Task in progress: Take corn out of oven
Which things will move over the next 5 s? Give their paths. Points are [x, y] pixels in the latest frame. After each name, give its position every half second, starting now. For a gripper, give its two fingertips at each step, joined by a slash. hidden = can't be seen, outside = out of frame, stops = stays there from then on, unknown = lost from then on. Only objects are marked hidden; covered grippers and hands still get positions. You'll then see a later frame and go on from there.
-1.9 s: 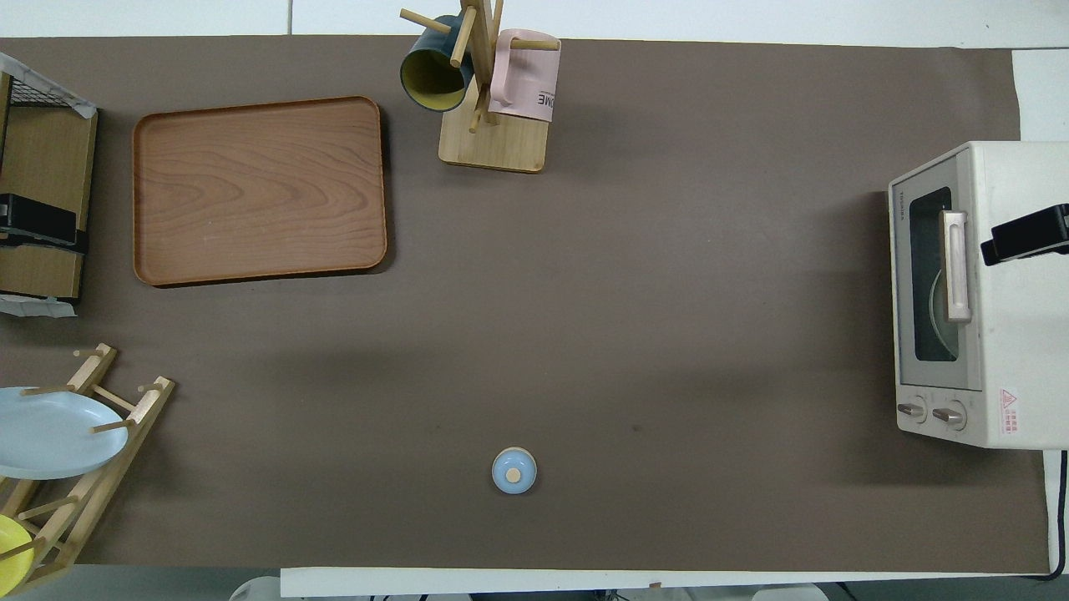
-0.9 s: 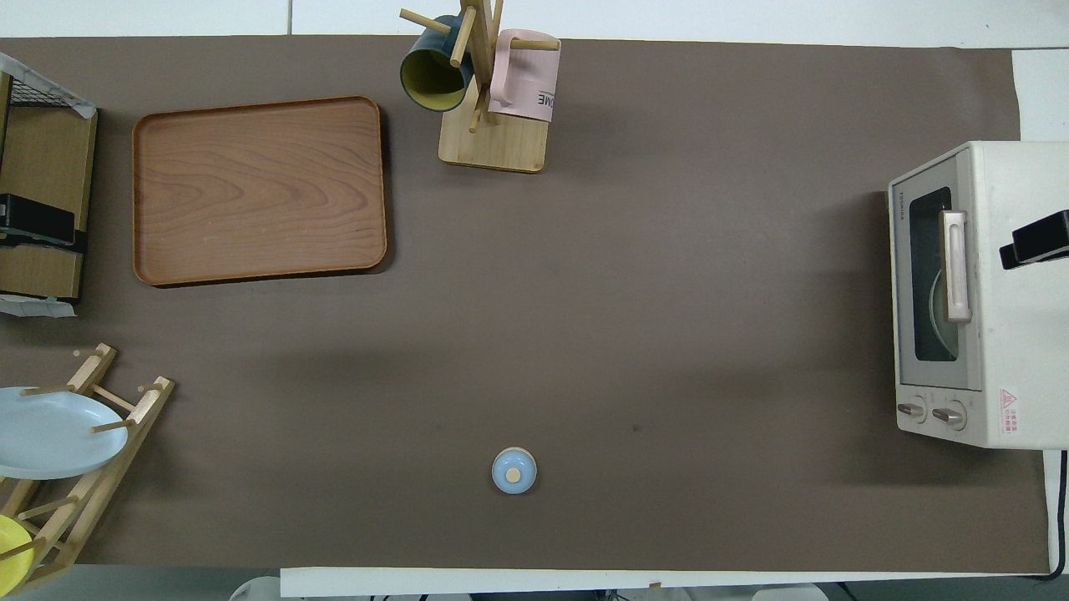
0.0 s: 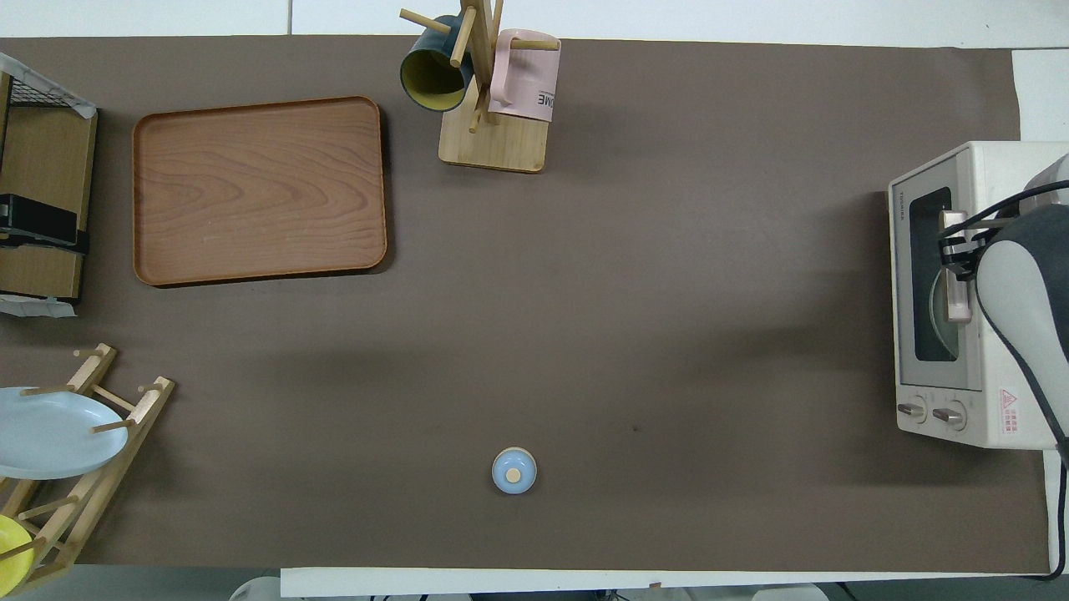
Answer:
toaster oven door: [935, 274] [929, 274] [871, 277] [846, 283] stops
light green plate: [955, 312] [955, 312] [954, 312] [933, 312] [920, 312] hidden hidden hidden hidden [757, 285] [596, 290]
yellow corn cob: hidden hidden [953, 316] [930, 316] [917, 316] hidden hidden hidden hidden [770, 282] [602, 290]
robot's right gripper: [963, 273]/[963, 273] [948, 274]/[947, 274] [827, 264]/[826, 264] [776, 251]/[776, 251] [789, 254]/[765, 252] [858, 298]/[822, 294] [863, 302]/[828, 299] [862, 304]/[837, 303] [853, 300]/[851, 300] [716, 275]/[714, 275] [489, 278]/[488, 278]

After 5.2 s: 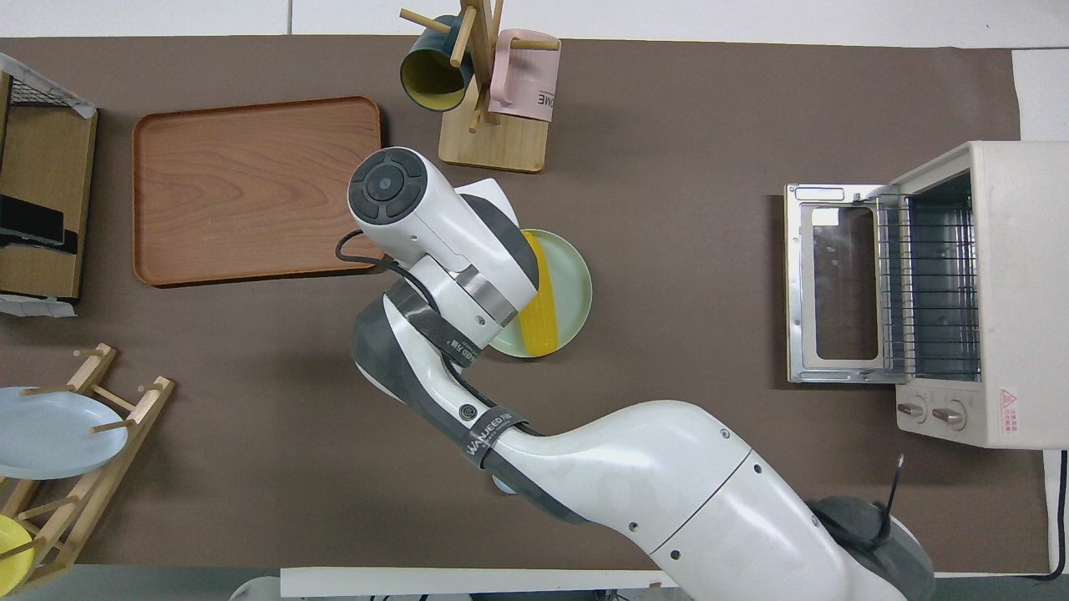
toaster oven door: [842, 284] [842, 284] [842, 284] [842, 284] [842, 284] [850, 282] [887, 277] [935, 274] stops
light green plate: [529, 292] [523, 294] [523, 294] [523, 294] [522, 289] [512, 270] [499, 264] stops
yellow corn cob: [533, 294] [526, 294] [526, 294] [526, 294] [519, 289] [446, 251] [333, 203] [293, 187] stops
robot's left gripper: [64, 243]/outside [101, 249]/[10, 254] [314, 267]/[239, 271] [513, 290]/[450, 302] [554, 282]/[501, 294] [471, 242]/[438, 247] [309, 175]/[274, 177] [306, 174]/[258, 178] [199, 179]/[121, 185] [74, 207]/outside [76, 213]/outside
robot's right gripper: [472, 280]/[470, 279] [486, 233]/[461, 225] [723, 225]/[723, 225] [772, 267]/[771, 267] [772, 270]/[772, 270] [779, 272]/[779, 272] [872, 255]/[870, 255] [967, 252]/[947, 254] outside/[1002, 249] outside/[996, 233] outside/[998, 233]

